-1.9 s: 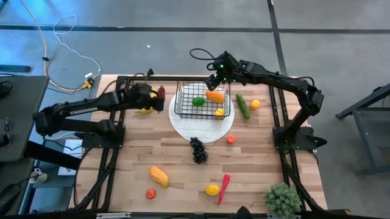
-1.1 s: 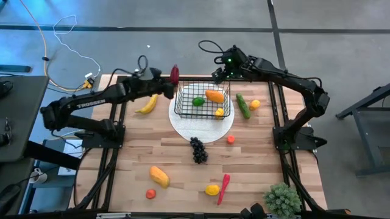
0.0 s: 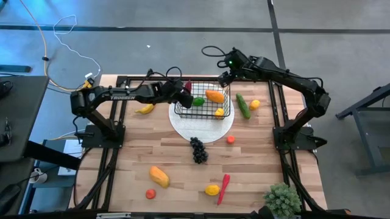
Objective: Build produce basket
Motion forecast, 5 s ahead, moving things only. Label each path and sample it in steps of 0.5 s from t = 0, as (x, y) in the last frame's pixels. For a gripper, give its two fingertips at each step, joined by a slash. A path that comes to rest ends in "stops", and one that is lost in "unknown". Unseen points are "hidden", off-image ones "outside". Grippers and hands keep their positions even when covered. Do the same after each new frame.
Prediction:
purple sweet potato: (187, 92) (187, 97) (186, 102) stops
green cucumber: (243, 106) (243, 106) (243, 106) (243, 106) (243, 106) (243, 106) (243, 106) (243, 106) (242, 98) (240, 90) (239, 83)
robot's left gripper: (184, 95)/(187, 96) (184, 95)/(188, 97) (183, 88)/(188, 90) (174, 73)/(178, 75) stops
robot's right gripper: (225, 76)/(233, 72) (227, 78)/(235, 74) (233, 83)/(240, 79) (247, 82)/(255, 78) (249, 96)/(258, 94) (243, 108)/(251, 107) (242, 114)/(250, 113) (242, 115)/(250, 114) (243, 116)/(247, 116) (243, 114)/(246, 114) (238, 94)/(241, 94)

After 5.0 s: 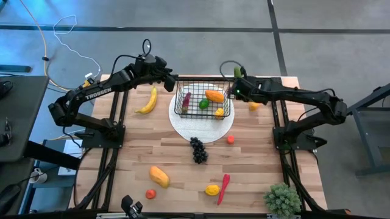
green cucumber: (239, 83) (220, 71) (200, 75) (194, 83) (191, 83) (188, 83) (185, 84) (185, 84) (184, 84) (182, 84) (183, 90)
robot's left gripper: (172, 71)/(177, 76) (175, 74)/(180, 79) (175, 74)/(179, 79) (171, 72)/(176, 78) (176, 79)/(180, 85) (179, 78)/(183, 83) (181, 74)/(185, 78) (182, 75)/(183, 77) (180, 76)/(182, 77) (179, 79)/(181, 81) (183, 83)/(185, 85)
robot's right gripper: (238, 94)/(241, 94) (219, 82)/(222, 82) (199, 87)/(201, 87) (193, 96)/(196, 96) (193, 91)/(195, 91) (189, 93)/(191, 92) (187, 95)/(189, 94) (186, 96)/(189, 94) (192, 90)/(198, 88) (201, 79)/(207, 77) (204, 84)/(210, 81)

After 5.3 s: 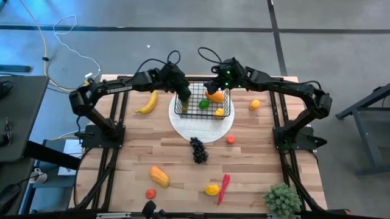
green cucumber: (184, 97) (186, 102) (188, 103) (190, 104) stops
robot's left gripper: (185, 86)/(187, 89) (185, 89)/(189, 92) (183, 84)/(188, 88) (175, 72)/(180, 77) (171, 72)/(175, 78) (175, 82)/(178, 88) (171, 103)/(174, 107) (160, 115)/(164, 120) stops
robot's right gripper: (204, 84)/(210, 81) (206, 87)/(212, 84) (211, 88)/(217, 85) (225, 86)/(233, 85) (223, 109)/(230, 107) (223, 130)/(229, 125) (219, 150)/(222, 141) (217, 171)/(216, 160) (214, 187)/(211, 177) (215, 192)/(212, 182) (214, 196)/(211, 186)

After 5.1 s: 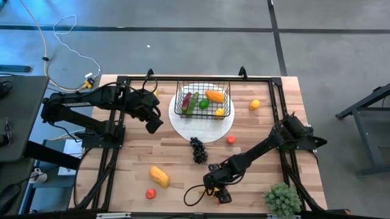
yellow lemon: (212, 190) (211, 184) (211, 170) (208, 126) (212, 98) (213, 96) (215, 100) (217, 103) stops
robot's left gripper: (159, 117)/(163, 123) (158, 118)/(161, 123) (153, 118)/(157, 124) (153, 119)/(156, 125) (153, 121)/(156, 128) (152, 123)/(157, 129) (146, 137)/(153, 143) (138, 158)/(146, 164) (138, 176)/(147, 181) (140, 188)/(150, 192) (145, 193)/(155, 197)
robot's right gripper: (214, 196)/(211, 186) (213, 192)/(212, 188) (210, 173)/(210, 169) (208, 127)/(209, 123) (214, 98)/(216, 94) (216, 102)/(217, 98) (218, 105)/(219, 102) (218, 107)/(221, 101) stops

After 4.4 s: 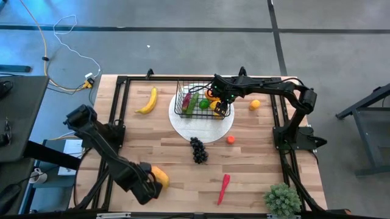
small red tomato: hidden hidden hidden hidden hidden hidden hidden (193, 101) (197, 105) (199, 108) (197, 112)
robot's left gripper: (140, 187)/(150, 191) (144, 192)/(154, 196) (147, 193)/(156, 197) (147, 196)/(152, 198) (159, 169)/(164, 171) (175, 131)/(179, 134) (188, 107)/(191, 111) (194, 99)/(197, 104) (198, 103)/(200, 108) (198, 104)/(201, 111) (199, 99)/(201, 107)
robot's right gripper: (219, 107)/(222, 100) (219, 107)/(222, 100) (220, 105)/(224, 98) (222, 101)/(226, 95) (224, 111)/(228, 105) (221, 115)/(226, 110) (219, 119)/(226, 116) (223, 124)/(231, 123) (223, 142)/(232, 142) (221, 166)/(230, 167) (221, 175)/(230, 177)

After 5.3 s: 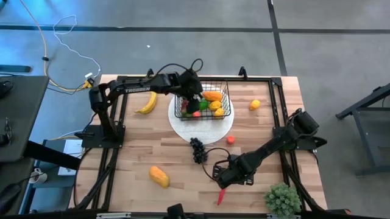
long red carrot: (224, 188) (225, 189) (222, 184) (215, 155) (207, 120) (199, 91) (193, 92) (190, 100) (186, 107) stops
robot's left gripper: (197, 94)/(199, 102) (197, 83)/(200, 91) (191, 84)/(193, 92) (185, 81)/(187, 89) (173, 79)/(176, 87) (159, 75)/(164, 82) (150, 82)/(156, 89) (147, 88)/(154, 94) (148, 89)/(154, 95) (150, 92)/(156, 99) (155, 107)/(158, 116)
robot's right gripper: (223, 179)/(232, 181) (223, 180)/(230, 182) (223, 176)/(225, 177) (214, 149)/(216, 149) (205, 112)/(207, 111) (200, 78)/(202, 77) (190, 87)/(192, 86) (186, 97)/(188, 96) (185, 98)/(188, 97) (185, 95)/(190, 95) (192, 88)/(197, 87)

